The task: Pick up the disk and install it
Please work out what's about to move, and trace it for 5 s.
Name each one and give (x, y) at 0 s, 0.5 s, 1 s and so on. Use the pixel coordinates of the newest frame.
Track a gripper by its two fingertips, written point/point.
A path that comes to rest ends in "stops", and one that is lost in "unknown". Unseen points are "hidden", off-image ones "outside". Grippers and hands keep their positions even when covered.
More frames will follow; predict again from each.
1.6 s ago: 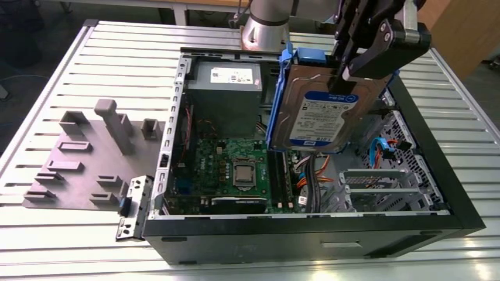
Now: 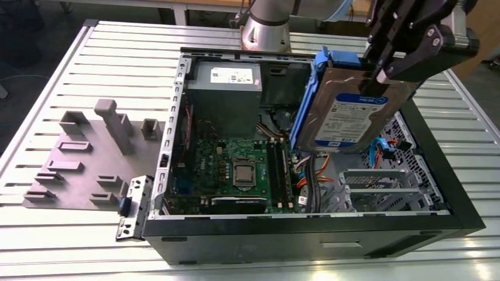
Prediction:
hard drive in blue caddy: (352, 105) (356, 110) (360, 116) (365, 121) (370, 127) (379, 131) (389, 132) (394, 133) (398, 135) (403, 136) (404, 137)
gripper: (364, 76)/(370, 92) (370, 79)/(376, 95) (374, 86)/(380, 103) (379, 94)/(385, 111) (384, 98)/(391, 116) (393, 101)/(400, 119) (403, 103)/(411, 121) (411, 105)/(419, 123) (417, 107)/(425, 125) (420, 109)/(428, 127) (421, 111)/(429, 128)

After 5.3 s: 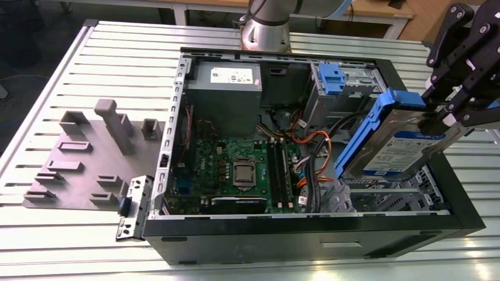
hard drive in blue caddy: (405, 137) (406, 138) (408, 138) (413, 138) (414, 140) (414, 141) (414, 142) (413, 144) (412, 145) (411, 147) (409, 149)
gripper: (421, 111)/(429, 128) (420, 111)/(429, 128) (425, 111)/(434, 128) (431, 111)/(441, 129) (432, 114)/(442, 131) (433, 116)/(442, 133) (432, 117)/(441, 134) (432, 117)/(441, 134) (429, 120)/(438, 137) stops

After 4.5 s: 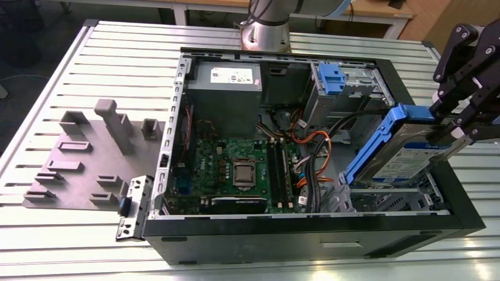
hard drive in blue caddy: (411, 147) (409, 149) (407, 151) (405, 153) (402, 155) (400, 158) (396, 162) (393, 165) (390, 167) (387, 170) (385, 172)
gripper: (428, 121)/(437, 138) (427, 122)/(436, 139) (424, 125)/(433, 142) (421, 129)/(429, 145) (417, 133)/(425, 149) (413, 137)/(421, 153) (409, 141)/(416, 157) (405, 145)/(412, 161) (402, 149)/(408, 165) (398, 153)/(405, 169) (396, 155)/(402, 171)

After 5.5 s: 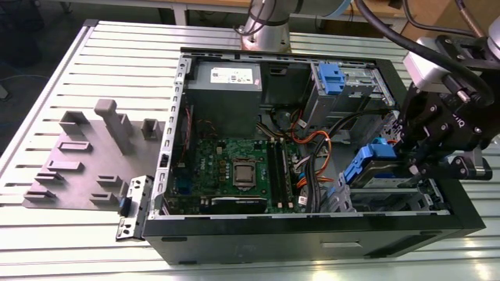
hard drive in blue caddy: (384, 173) (383, 174) (378, 179) (370, 187) stops

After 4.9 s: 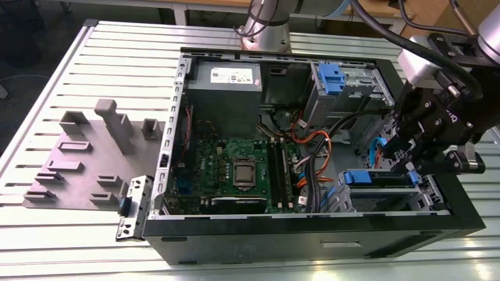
gripper: (392, 150)/(400, 170) (391, 146)/(399, 165) (390, 146)/(397, 165) (387, 149)/(395, 168) (388, 149)/(396, 168) (389, 149)/(396, 168) (389, 149)/(396, 168) (391, 156)/(393, 162) (391, 157)/(393, 160) (392, 159)/(394, 162) (392, 162)/(393, 166)

